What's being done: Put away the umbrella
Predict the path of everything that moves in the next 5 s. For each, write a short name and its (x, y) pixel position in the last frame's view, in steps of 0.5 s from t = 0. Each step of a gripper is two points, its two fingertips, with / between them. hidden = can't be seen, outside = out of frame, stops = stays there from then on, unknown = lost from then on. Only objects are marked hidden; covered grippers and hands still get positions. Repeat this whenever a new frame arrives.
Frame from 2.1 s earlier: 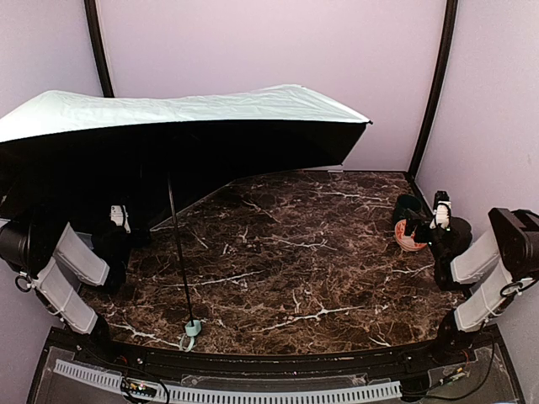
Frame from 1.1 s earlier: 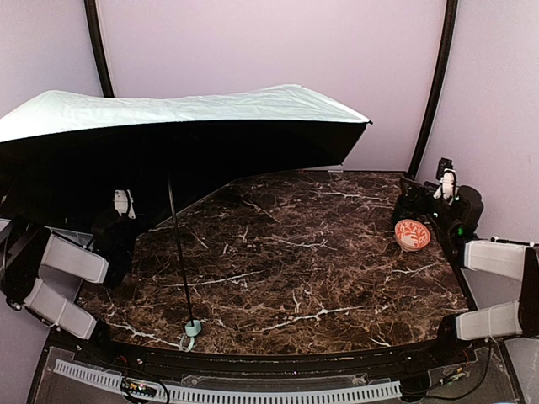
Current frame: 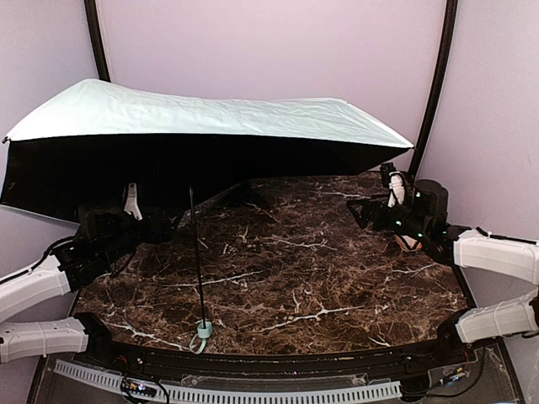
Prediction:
mint green umbrella with black lining: (187, 156) (162, 153) (160, 153) (210, 147) (237, 154) (264, 161) (267, 169) (267, 146) (273, 150) (279, 121) (280, 118)
left gripper: (175, 236)/(170, 217) (186, 236)/(183, 215) (196, 262)/(191, 243) (212, 255)/(212, 239) (231, 252)/(232, 237) (250, 249)/(253, 236) (255, 258)/(257, 245) (257, 265)/(259, 253) stops
right gripper: (361, 227)/(347, 202) (355, 229)/(340, 204) (351, 231)/(336, 207) (321, 231)/(299, 205) (320, 221)/(303, 198) (320, 211)/(307, 190) (322, 200)/(310, 179) (324, 185)/(313, 164) (323, 174)/(313, 153) (320, 165)/(312, 144) (312, 156)/(307, 135)

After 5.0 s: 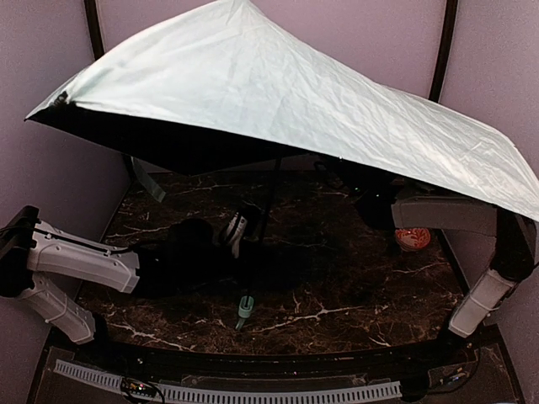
mint green umbrella with black lining: (280, 118) (280, 119) (280, 130) (291, 142) (306, 129) (301, 144) (300, 189) (301, 183) (294, 205) (292, 204) (298, 186)
left gripper: (260, 265)/(263, 252) (260, 264)/(263, 251) (258, 265)/(261, 252) (259, 256)/(262, 243) (261, 246)/(263, 235) (260, 248)/(262, 237) (260, 251)/(260, 239) (257, 263)/(257, 251) (257, 263)/(257, 250) (258, 261)/(258, 248) (262, 257)/(261, 244)
right gripper: (312, 156)/(307, 135) (307, 155)/(303, 135) (303, 162)/(299, 141) (274, 193)/(270, 175) (255, 209)/(249, 192) (268, 190)/(263, 176) (279, 178)/(276, 168) (282, 171)/(278, 161) (276, 178)/(273, 168) stops

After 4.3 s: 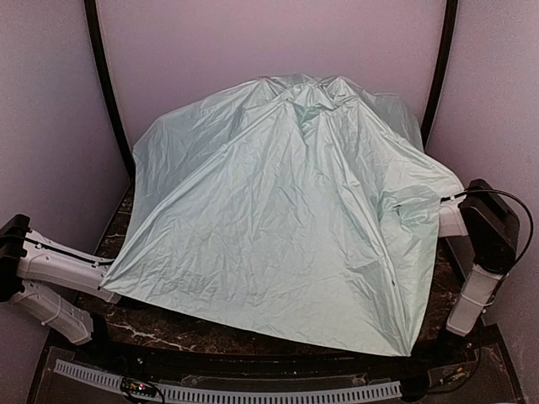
mint green umbrella with black lining: (291, 210) (296, 192) (302, 174) (307, 156) (314, 159) (320, 161) (314, 150) (320, 177) (324, 202) (351, 169) (378, 159)
left gripper: (257, 263)/(257, 250) (261, 258)/(260, 246) (264, 254)/(263, 241) (268, 249)/(266, 237) (265, 245)/(261, 234) (261, 242)/(255, 232) (261, 239)/(255, 229) (261, 241)/(255, 231) (261, 248)/(255, 236) (257, 267)/(247, 248) (209, 218)/(184, 212)
right gripper: (276, 181)/(273, 171) (278, 180)/(275, 169) (280, 178)/(277, 168) (282, 177)/(279, 167) (281, 177)/(278, 167) (280, 177)/(277, 167) (280, 177)/(277, 167) (280, 181)/(277, 171) (282, 193)/(279, 183) (295, 177)/(292, 167) (345, 163)/(342, 153)

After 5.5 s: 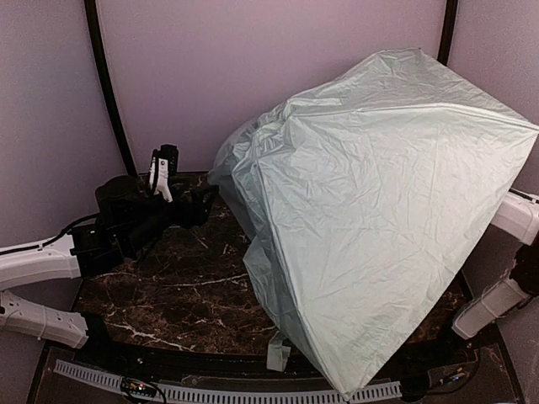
mint green umbrella with black lining: (371, 206) (333, 235) (296, 245) (291, 251) (290, 257) (288, 271) (288, 271) (288, 276) (291, 278) (289, 276) (282, 269)
left gripper: (217, 189)/(205, 189) (232, 235)/(229, 222) (216, 230)/(213, 221) (252, 253)/(234, 221) (264, 251)/(259, 228) (257, 267)/(261, 248) (249, 250)/(249, 232) (255, 268)/(249, 243) (253, 302)/(251, 276) (247, 315)/(251, 297) (245, 290)/(248, 281)
right gripper: (341, 202)/(338, 192) (308, 240)/(303, 231) (285, 244)/(280, 231) (296, 228)/(289, 207) (282, 241)/(276, 226) (281, 249)/(274, 234) (304, 211)/(290, 200) (268, 218)/(257, 206) (270, 244)/(259, 234) (277, 240)/(265, 233) (301, 224)/(294, 214)

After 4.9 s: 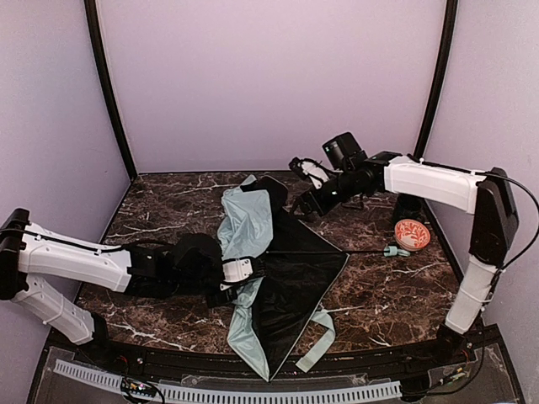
mint green umbrella with black lining: (282, 269) (281, 268) (273, 263) (255, 220) (257, 126) (264, 177) (272, 227) (276, 239) (279, 244) (281, 248) (280, 257)
left gripper: (246, 292)/(249, 283) (240, 284)/(242, 274) (229, 272)/(228, 263) (226, 253)/(211, 238) (221, 232)/(190, 202) (218, 229)/(189, 200) (226, 237)/(202, 208) (237, 255)/(221, 228) (248, 275)/(241, 252) (260, 296)/(261, 275) (259, 276)/(251, 247)
right gripper: (299, 219)/(291, 208) (310, 246)/(305, 236) (312, 258)/(309, 249) (307, 230)/(303, 222) (319, 160)/(313, 152) (319, 226)/(314, 218) (325, 275)/(320, 268) (316, 272)/(309, 263) (301, 257)/(292, 246) (285, 242)/(274, 230) (317, 210)/(303, 195)

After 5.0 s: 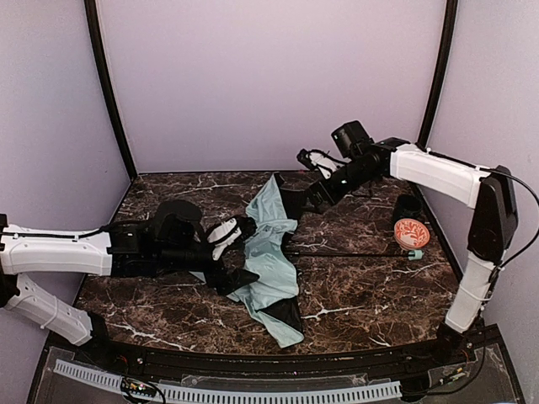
mint green umbrella with black lining: (280, 257) (276, 253) (271, 251) (282, 193) (292, 174) (300, 159) (296, 156) (296, 214) (283, 241) (284, 223) (293, 189)
left gripper: (259, 276)/(251, 247) (239, 262)/(232, 244) (223, 245)/(213, 238) (212, 223)/(189, 206) (225, 233)/(206, 216) (215, 234)/(204, 229) (223, 267)/(220, 261) (234, 251)/(232, 244) (251, 232)/(249, 226) (244, 214)/(241, 208) (226, 194)/(221, 189)
right gripper: (317, 210)/(303, 195) (316, 242)/(307, 231) (315, 258)/(311, 250) (336, 193)/(332, 185) (352, 175)/(347, 167) (357, 166)/(353, 157) (355, 163)/(351, 154) (357, 198)/(353, 190) (340, 234)/(336, 226) (339, 226)/(335, 218) (348, 198)/(344, 191)

